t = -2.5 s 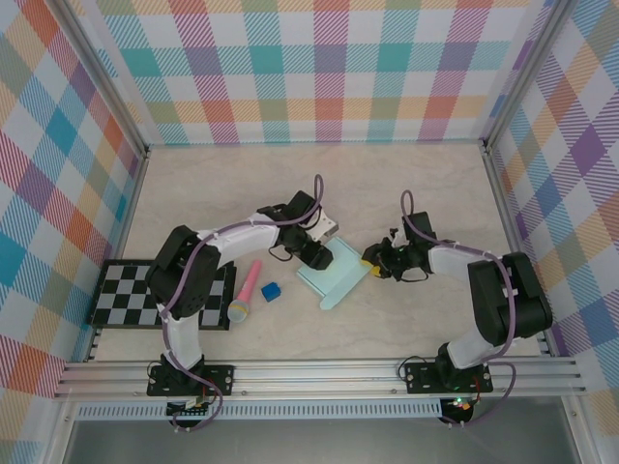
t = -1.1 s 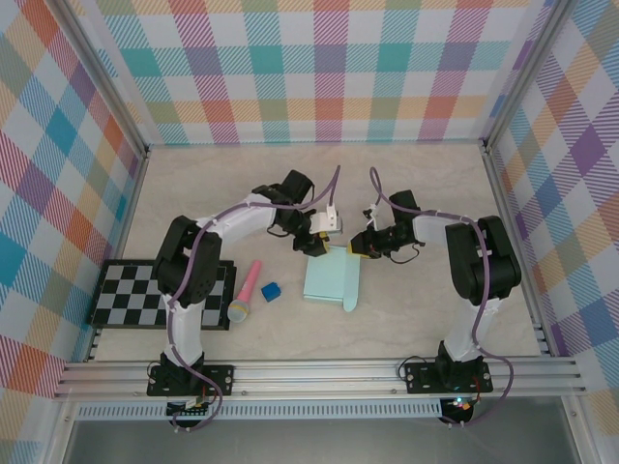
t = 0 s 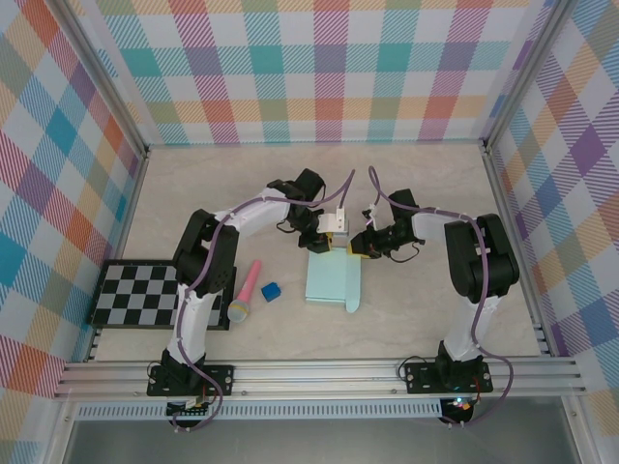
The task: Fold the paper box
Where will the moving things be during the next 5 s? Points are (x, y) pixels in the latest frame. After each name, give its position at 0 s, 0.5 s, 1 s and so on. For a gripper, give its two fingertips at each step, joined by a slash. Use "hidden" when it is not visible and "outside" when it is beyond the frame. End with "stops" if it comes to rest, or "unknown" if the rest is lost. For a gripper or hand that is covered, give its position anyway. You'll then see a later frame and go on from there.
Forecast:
robot's left gripper: (330, 243)/(330, 250) (331, 246)/(331, 247) (332, 244)/(332, 244) (334, 243)/(334, 243) (336, 242)/(336, 242) (321, 233)/(322, 238) (326, 245)/(327, 253) (327, 248)/(327, 253) (329, 249)/(329, 253) (330, 249)/(330, 249) (327, 248)/(327, 248)
robot's right gripper: (347, 253)/(349, 254) (347, 253)/(350, 254) (356, 244)/(365, 252) (358, 246)/(368, 268) (337, 249)/(346, 275) (341, 262)/(348, 272) (343, 266)/(347, 269) (342, 267)/(346, 270) (342, 267)/(346, 271) (343, 263)/(352, 271) (343, 256)/(355, 281)

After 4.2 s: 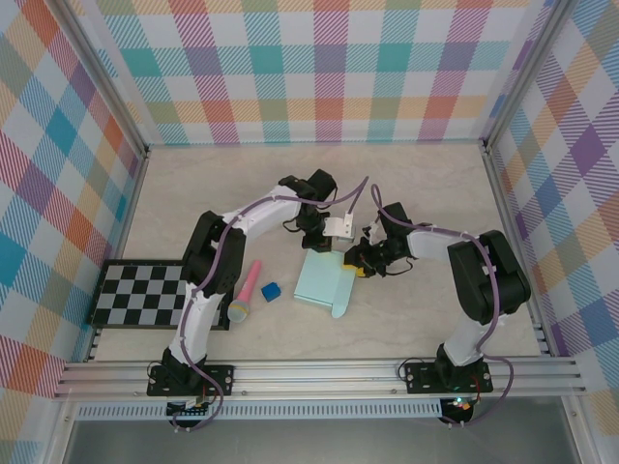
light blue paper box: (325, 280) (329, 282) (332, 285) (330, 295) (327, 295) (321, 288) (319, 284) (320, 284) (326, 284) (337, 257) (348, 231)
robot's left gripper: (329, 251)/(329, 251) (330, 249)/(330, 249) (326, 250)/(326, 250) (318, 245)/(319, 247) (314, 257)/(317, 264) (317, 244)/(321, 261) (321, 262)/(319, 299) (316, 274)/(313, 312) (320, 281)/(319, 307) (325, 275)/(326, 291) (330, 234)/(337, 247)
robot's right gripper: (342, 267)/(346, 271) (346, 257)/(358, 271) (339, 254)/(350, 284) (335, 258)/(345, 276) (338, 269)/(342, 273) (337, 269)/(340, 273) (338, 269)/(340, 273) (338, 269)/(340, 272) (337, 269)/(340, 272) (340, 265)/(349, 275) (380, 216)/(394, 231)

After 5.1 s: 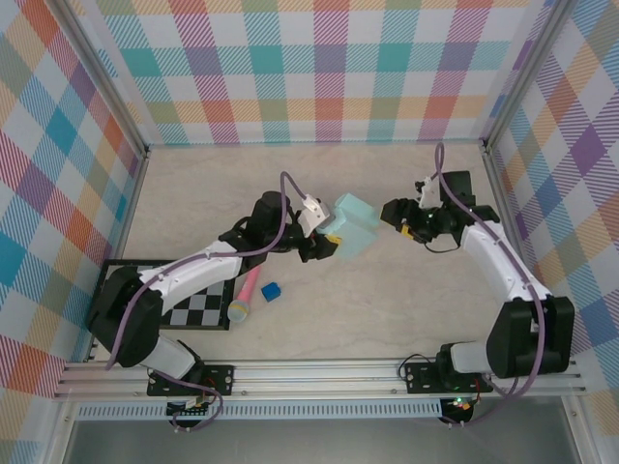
light blue paper box: (350, 225) (354, 240) (355, 246) (357, 250) (365, 255) (363, 254) (361, 251) (360, 248) (360, 246) (361, 246) (364, 249)
robot's left gripper: (334, 229)/(340, 242) (342, 244)/(343, 258) (346, 241)/(346, 256) (345, 228)/(350, 258) (272, 205)/(302, 214) (260, 229)/(289, 224) (280, 230)/(308, 224) (293, 227)/(318, 220) (297, 235)/(322, 229) (304, 213)/(322, 229) (335, 236)/(344, 261)
robot's right gripper: (380, 217)/(396, 228) (377, 247)/(394, 214) (368, 256)/(371, 239) (369, 257)/(370, 243) (371, 257)/(371, 244) (365, 258)/(365, 238) (364, 256)/(365, 233) (361, 249)/(362, 233) (361, 250)/(362, 232) (362, 249)/(363, 234) (365, 254)/(365, 239)

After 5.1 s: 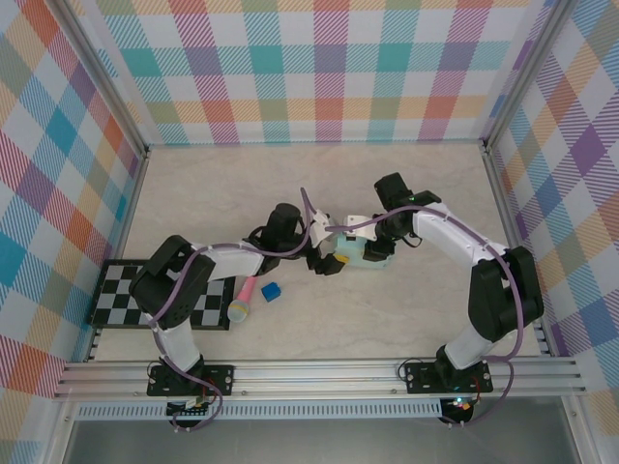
robot's left gripper: (340, 236)/(348, 260) (351, 243)/(355, 255) stops
robot's right gripper: (364, 254)/(365, 240) (368, 257)/(368, 239) (393, 220)/(408, 205) (404, 220)/(417, 227) (399, 221)/(414, 227) (394, 226)/(405, 231) (393, 227)/(403, 232) (392, 226)/(401, 231) stops

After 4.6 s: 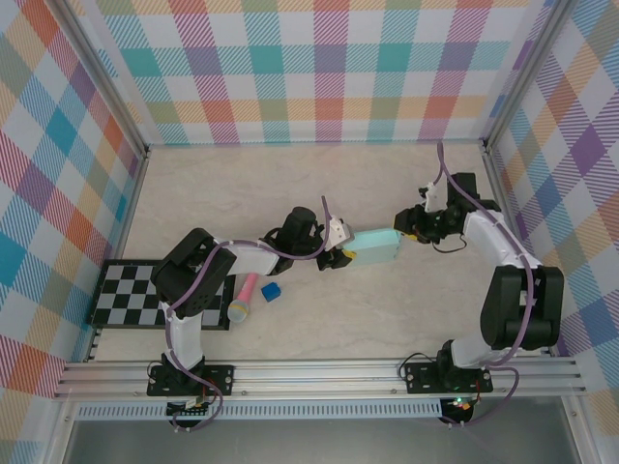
light blue paper box: (371, 247) (366, 246) (361, 244) stops
robot's left gripper: (351, 244)/(355, 256) (348, 241)/(353, 253) (322, 226)/(339, 254) (302, 221)/(325, 238) (299, 206)/(324, 208) (289, 216)/(316, 213) (285, 242)/(313, 233) (282, 250)/(311, 241) (287, 243)/(312, 229) (297, 241)/(320, 232) (306, 230)/(327, 224)
robot's right gripper: (391, 228)/(398, 232) (391, 227)/(397, 230) (387, 235)/(393, 239) (388, 234)/(394, 239) (390, 230)/(401, 238) (385, 220)/(403, 210) (369, 246)/(371, 217) (367, 253)/(364, 231) (364, 244)/(367, 228) (358, 235)/(366, 220) (359, 237)/(365, 226)

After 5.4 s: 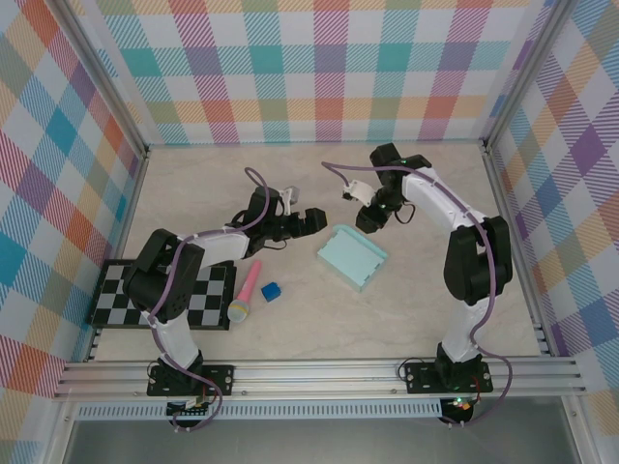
light blue paper box: (352, 257) (350, 262) (350, 262) (351, 256) (353, 251) (354, 244) (352, 231) (354, 229) (352, 233) (353, 235) (356, 236)
robot's left gripper: (306, 226)/(327, 221) (303, 233)/(327, 229) (294, 238)/(320, 238) (294, 238)/(320, 238) (292, 237)/(318, 236) (288, 223)/(314, 221) (299, 211)/(320, 212) (307, 218)/(323, 239) (329, 226)/(341, 252) (333, 234)/(338, 246) (336, 234)/(340, 246)
robot's right gripper: (360, 229)/(364, 222) (361, 234)/(368, 226) (366, 247)/(372, 242) (363, 250)/(367, 247) (367, 243)/(367, 243) (363, 222)/(363, 222) (355, 207)/(355, 207) (358, 217)/(358, 217) (363, 219)/(363, 219) (366, 225)/(366, 224) (369, 221)/(369, 219)

